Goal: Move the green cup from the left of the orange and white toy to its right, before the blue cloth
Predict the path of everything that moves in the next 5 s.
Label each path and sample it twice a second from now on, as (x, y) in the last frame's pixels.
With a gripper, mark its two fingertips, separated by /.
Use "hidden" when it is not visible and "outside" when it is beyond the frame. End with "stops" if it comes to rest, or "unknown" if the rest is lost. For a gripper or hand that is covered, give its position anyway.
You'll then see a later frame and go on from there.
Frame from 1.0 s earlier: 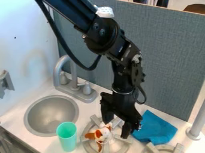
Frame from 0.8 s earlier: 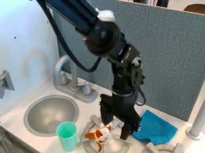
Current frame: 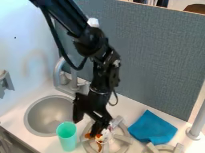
green plastic cup: (67, 136) (67, 136) (67, 136) (68, 137) (69, 136) (74, 133) (94, 117) (124, 138) (133, 152) (126, 152) (120, 152)
black robot gripper: (76, 123)/(92, 137) (67, 126)/(83, 140) (63, 131)/(79, 144) (65, 134)/(81, 146) (68, 136)/(80, 146) (76, 135)/(80, 140) (96, 122)/(99, 126) (126, 144)/(129, 148) (135, 152)/(138, 152) (129, 152)/(132, 152) (120, 152)/(128, 152)

